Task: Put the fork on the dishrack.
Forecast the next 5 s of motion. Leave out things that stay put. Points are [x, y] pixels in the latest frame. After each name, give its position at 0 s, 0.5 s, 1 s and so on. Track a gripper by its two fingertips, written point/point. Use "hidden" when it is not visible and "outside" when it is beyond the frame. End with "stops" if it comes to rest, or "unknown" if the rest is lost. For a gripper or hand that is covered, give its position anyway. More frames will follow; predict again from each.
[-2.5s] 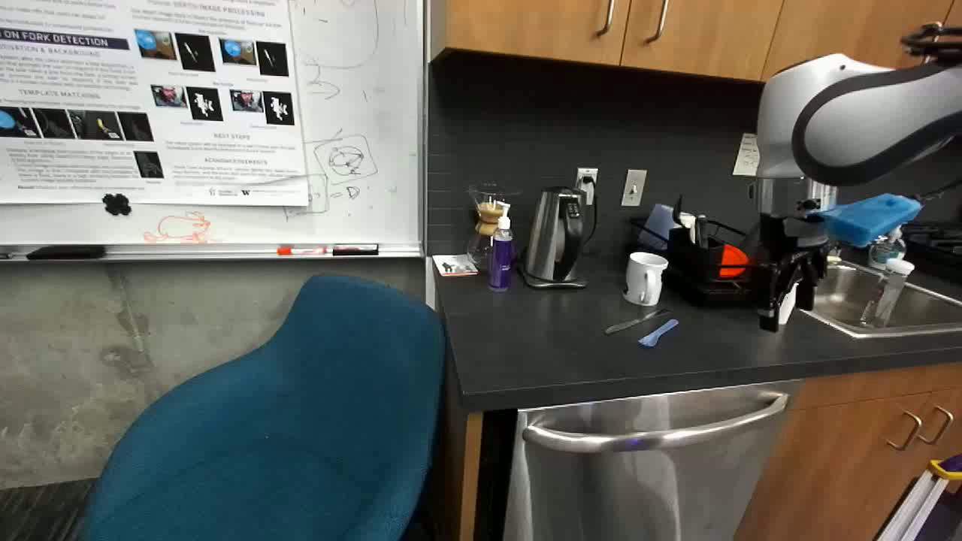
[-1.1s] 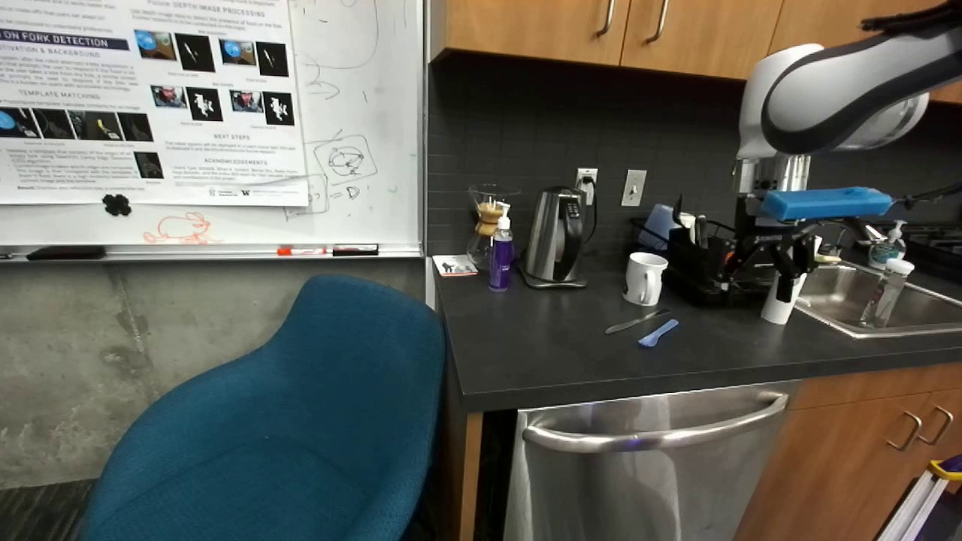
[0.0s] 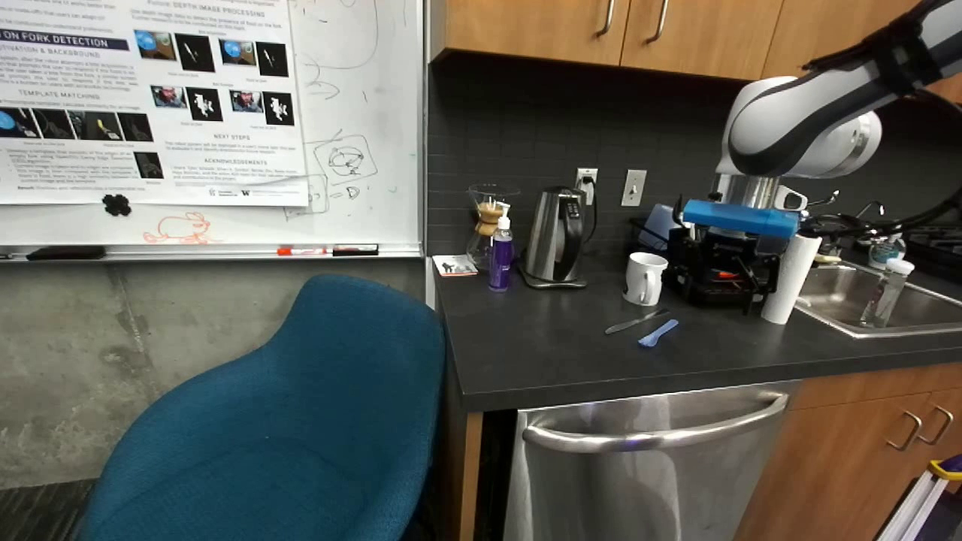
gripper: [742, 314]/[686, 300] [741, 314]/[685, 300] [735, 314]/[681, 298] [709, 308]/[662, 288] [702, 304]/[657, 287] [693, 308]/[653, 295] [702, 319]/[661, 308] [713, 331]/[669, 321] [700, 341]/[657, 329] [692, 329]/[651, 314] [693, 330]/[652, 317]

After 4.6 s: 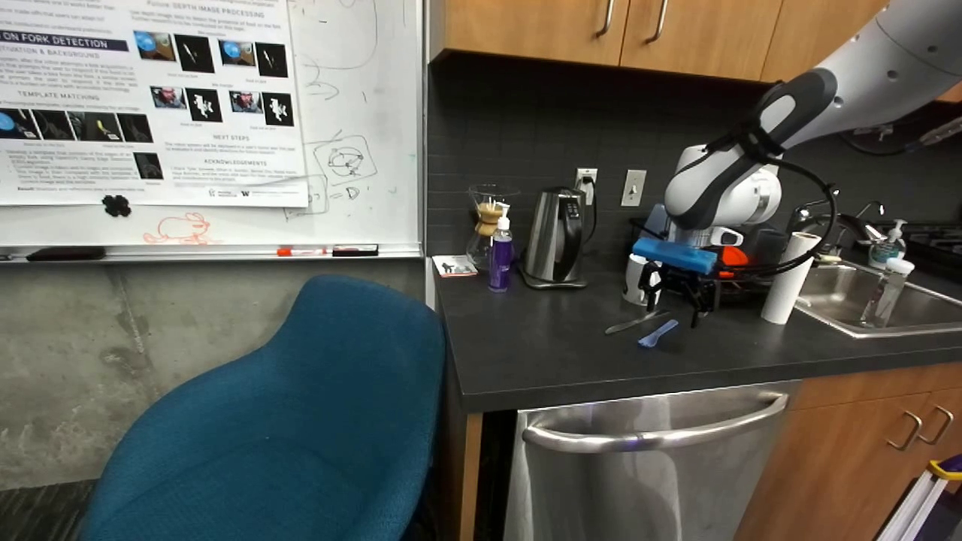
blue plastic fork: [658, 334] [658, 334] [658, 334] [658, 334] [658, 334] [656, 334] [655, 321] [658, 286] [662, 249] [671, 224] [683, 215]
gripper: [692, 327]/[651, 312] [693, 333]/[652, 319] [693, 332]/[653, 318] [696, 336]/[657, 322] [690, 334]/[660, 324] [677, 330]/[669, 327] [673, 323]/[665, 320] [676, 275]/[668, 273] [674, 235]/[665, 233] [685, 202]/[677, 200] [700, 181]/[692, 179]

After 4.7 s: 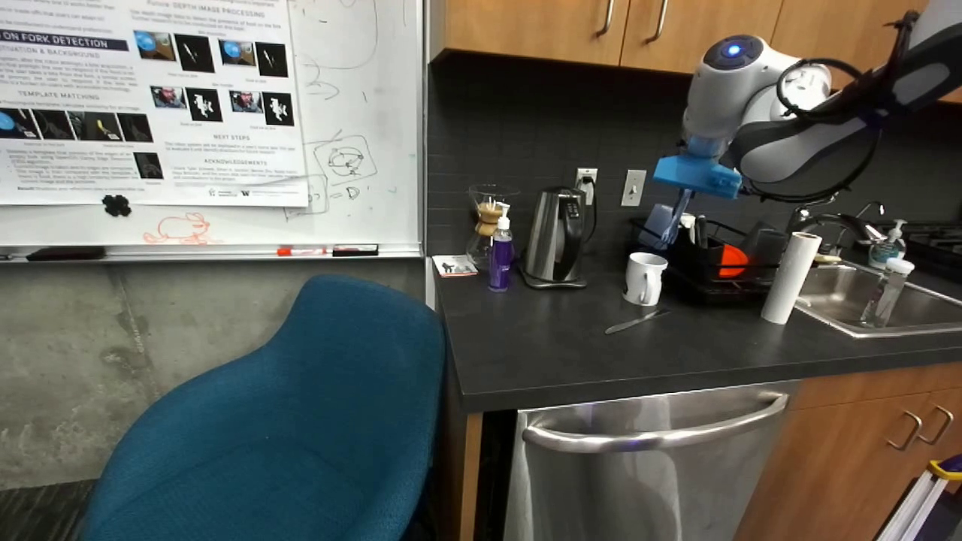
blue plastic fork: [675, 218] [687, 214] [697, 215] [703, 229] [708, 237] [708, 243] hidden hidden hidden hidden hidden
gripper: [691, 194]/[682, 192] [706, 176]/[698, 174] [724, 168]/[716, 166] [729, 184]/[720, 182] [737, 188]/[728, 186] [735, 197]/[727, 195] [731, 205]/[723, 203] [729, 204]/[721, 202] [730, 210]/[722, 208] [719, 226]/[710, 225] [711, 273]/[693, 272]

